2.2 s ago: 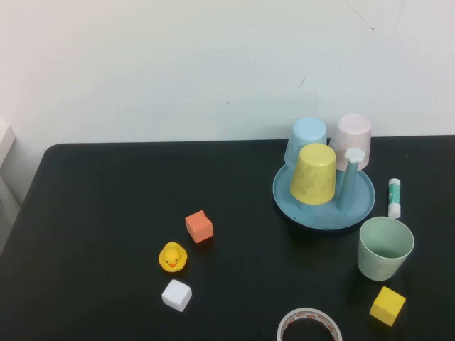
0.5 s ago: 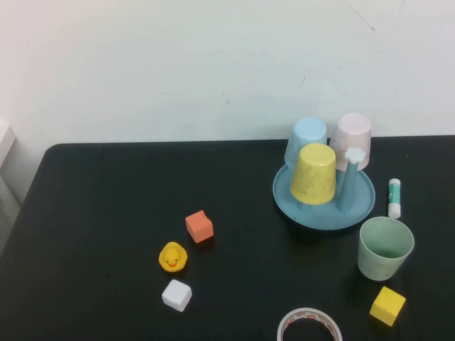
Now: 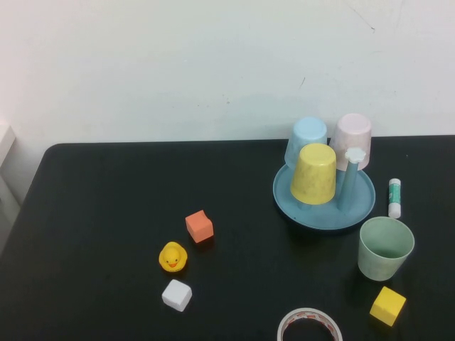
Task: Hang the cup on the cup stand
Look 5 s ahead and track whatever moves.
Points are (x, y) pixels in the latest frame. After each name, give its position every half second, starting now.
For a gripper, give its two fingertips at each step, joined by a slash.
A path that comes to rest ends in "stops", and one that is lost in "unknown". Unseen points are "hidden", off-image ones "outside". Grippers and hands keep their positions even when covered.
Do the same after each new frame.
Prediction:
light green cup: (385, 248) (385, 248) (385, 248) (367, 205) (350, 163) (191, 201) (30, 254) (12, 278) (9, 259) (16, 211) (156, 147)
robot's left gripper: outside outside outside outside outside outside outside outside outside outside (77, 63)/(120, 108)
robot's right gripper: outside outside (403, 220)/(423, 207) (388, 248)/(396, 243) (380, 165)/(381, 164) (162, 131)/(164, 127) outside outside outside outside/(243, 340) outside

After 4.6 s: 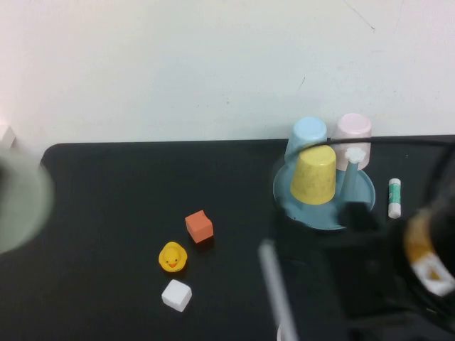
light green cup: (17, 201) (191, 134) (328, 101) (374, 122) (368, 142) (364, 156) (359, 169) (357, 174) stops
robot's left gripper: outside (118, 47)/(156, 87) (296, 42)/(329, 64) (350, 55)/(383, 71) (331, 82)/(363, 94) (331, 96)/(362, 108) (329, 86)/(367, 101) outside outside outside outside

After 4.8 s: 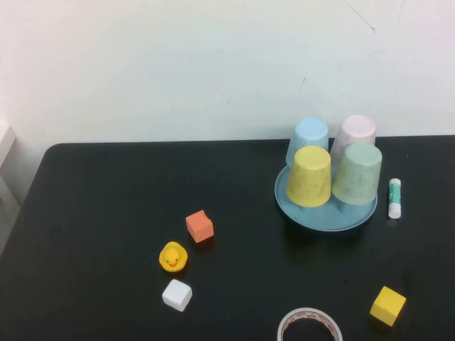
robot's left gripper: outside (44, 299)/(44, 299) (51, 302)/(51, 302) outside outside outside stops

